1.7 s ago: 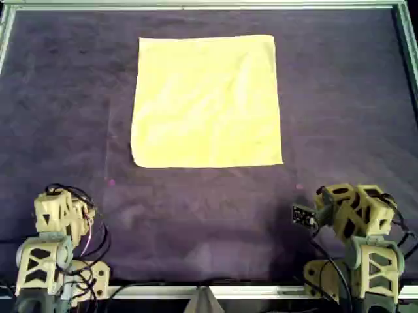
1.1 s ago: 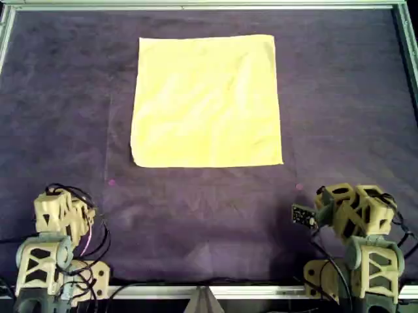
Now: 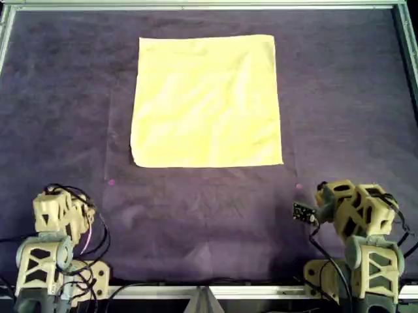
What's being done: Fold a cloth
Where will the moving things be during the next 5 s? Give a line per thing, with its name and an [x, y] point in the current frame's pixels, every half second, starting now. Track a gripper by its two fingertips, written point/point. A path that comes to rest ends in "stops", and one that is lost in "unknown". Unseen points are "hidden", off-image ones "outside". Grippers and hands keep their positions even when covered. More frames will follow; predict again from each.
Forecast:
left gripper: [88, 201]/[90, 202] [97, 190]/[100, 191] [108, 180]/[112, 182] [120, 166]/[124, 169] [131, 158]/[135, 164] [137, 156]/[142, 164] [138, 153]/[145, 163] [139, 152]/[147, 162] [140, 152]/[147, 161] [141, 154]/[146, 160] [142, 156]/[144, 159]
right gripper: [318, 186]/[322, 183] [321, 174]/[326, 171] [307, 172]/[312, 167] [292, 176]/[297, 171] [286, 176]/[291, 172] [281, 172]/[285, 167] [276, 165]/[278, 159] [273, 162]/[271, 154] [271, 162]/[269, 154] stops

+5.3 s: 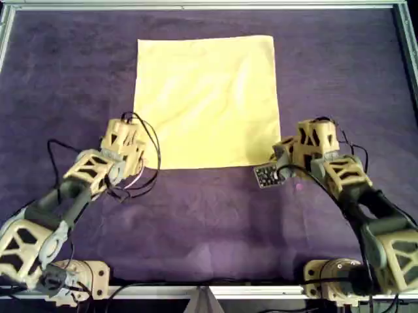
yellow cloth: [206, 104] [201, 117] [200, 108] [199, 101] [199, 96] [199, 91] [199, 87] stops
left gripper: [141, 156]/[143, 159] [133, 169]/[135, 171] [130, 147]/[132, 149] [131, 118]/[134, 120] [133, 95]/[135, 97] [131, 79]/[134, 81] [130, 66]/[133, 68] [126, 66]/[131, 69] [115, 70]/[122, 74] [78, 91]/[84, 93] [62, 124]/[66, 125]
right gripper: [272, 158]/[271, 156] [275, 173]/[275, 171] [274, 149]/[275, 146] [266, 116]/[269, 112] [261, 90]/[264, 86] [259, 73]/[262, 70] [259, 60]/[262, 56] [262, 61]/[265, 54] [270, 65]/[274, 57] [298, 87]/[303, 77] [312, 122]/[318, 113]

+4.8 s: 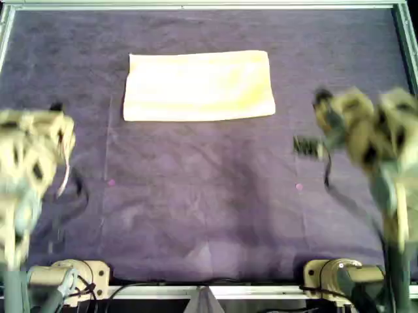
left gripper: [56, 104]/[61, 104] [70, 155]/[74, 155] [86, 174]/[90, 175] [93, 190]/[97, 193] [111, 158]/[118, 163] [129, 127]/[138, 134] [131, 119]/[141, 126] [134, 111]/[144, 119] [136, 109]/[145, 116] stops
right gripper: [315, 99]/[321, 89] [308, 156]/[314, 148] [304, 158]/[310, 151] [303, 159]/[308, 151] [284, 146]/[289, 139] [266, 132]/[270, 127] [263, 124]/[265, 116] [260, 115]/[261, 105] [259, 111]/[259, 101] [259, 110]/[258, 103] [259, 109]/[258, 105]

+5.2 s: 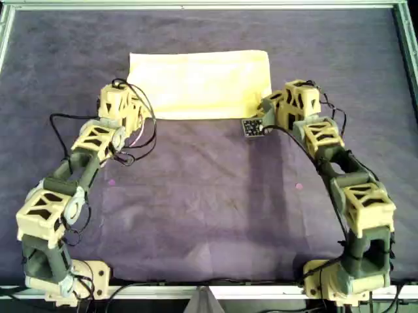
yellow cloth: [199, 85] [202, 91] [206, 110] [209, 129] [208, 139] stops
left gripper: [140, 110]/[142, 112] [134, 104]/[137, 106] [135, 128]/[137, 130] [136, 152]/[138, 154] [136, 166]/[140, 169] [126, 166]/[133, 171] [114, 160]/[120, 171] [90, 152]/[98, 163] [84, 151]/[92, 162] stops
right gripper: [259, 109]/[259, 106] [265, 116]/[265, 113] [269, 135]/[269, 133] [273, 155]/[273, 152] [273, 166]/[273, 163] [280, 163]/[280, 155] [285, 178]/[286, 168] [285, 185]/[286, 174] [282, 188]/[282, 178] [279, 184]/[277, 174] [276, 174]/[273, 163]

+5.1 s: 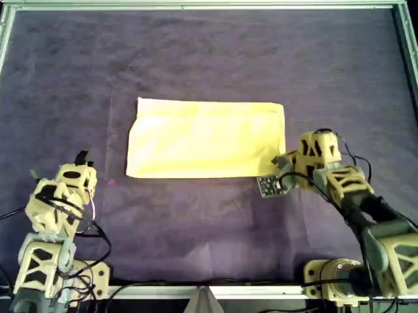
yellow cloth: [208, 140] [208, 139] [207, 139] [203, 138] [187, 136] [172, 134] [167, 138] stops
left gripper: [84, 151]/[92, 162] [84, 151]/[92, 162] [84, 151]/[92, 162] [84, 152]/[92, 162] [87, 156]/[93, 161] [89, 159]/[93, 161] [87, 157]/[93, 161] [84, 152]/[92, 162] stops
right gripper: [275, 171]/[272, 160] [274, 167]/[271, 157] [272, 162]/[272, 159] [259, 145]/[259, 142] [207, 132]/[208, 129] [161, 127]/[162, 123] [139, 150]/[140, 146] [142, 154]/[142, 150] [154, 140]/[152, 133] [237, 108]/[236, 98] [307, 104]/[307, 95]

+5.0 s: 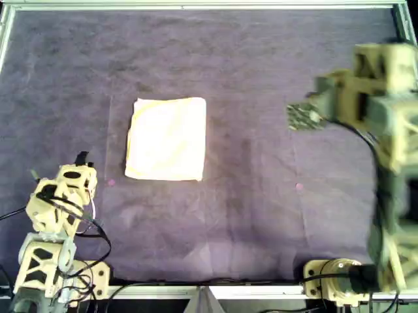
left gripper: [84, 152]/[92, 162] [84, 152]/[92, 162] [84, 152]/[92, 162] [85, 152]/[92, 163] [85, 158]/[93, 168] [86, 171]/[92, 179] [87, 184]/[92, 190] [88, 189]/[92, 195] stops
right gripper: [307, 104]/[307, 95] [342, 134]/[344, 124] [331, 163]/[336, 155] [331, 159]/[336, 153] [338, 161]/[343, 158] [330, 173]/[335, 170] [322, 185]/[327, 182] [319, 190]/[323, 187] stops

